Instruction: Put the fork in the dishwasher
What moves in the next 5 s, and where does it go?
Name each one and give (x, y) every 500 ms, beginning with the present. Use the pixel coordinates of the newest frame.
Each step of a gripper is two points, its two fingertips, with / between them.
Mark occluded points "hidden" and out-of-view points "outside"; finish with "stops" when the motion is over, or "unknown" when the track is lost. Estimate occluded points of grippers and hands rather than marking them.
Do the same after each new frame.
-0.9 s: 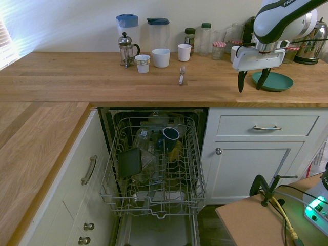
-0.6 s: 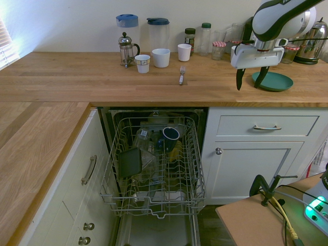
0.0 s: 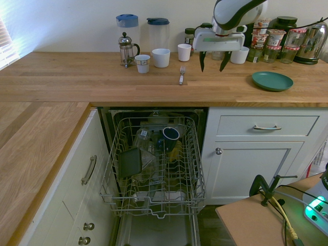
fork with white handle: (182, 75) (182, 75) (182, 75) (182, 75) (182, 75) (182, 75) (182, 75) (183, 74) (182, 64) (184, 69) (184, 84)
robot gripper: (202, 72)/(221, 72) (180, 67)/(198, 68) (172, 71)/(189, 73) (172, 75)/(189, 76) (173, 78)/(189, 79) (176, 78)/(186, 79) (179, 77)/(184, 77) (181, 76)/(184, 76) (180, 66)/(183, 66) (182, 71)/(186, 71) (182, 86)/(185, 86)

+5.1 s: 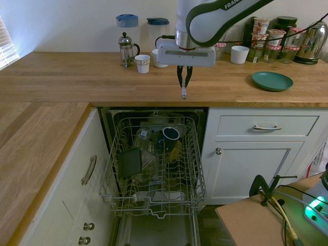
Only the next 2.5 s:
fork with white handle: (184, 86) (176, 120) (176, 140) (175, 159) (174, 171) (170, 179)
robot gripper: (182, 88)/(185, 88) (174, 122)/(178, 122) (173, 142)/(178, 142) (173, 160)/(177, 160) (171, 168)/(179, 168) (168, 167)/(182, 166)

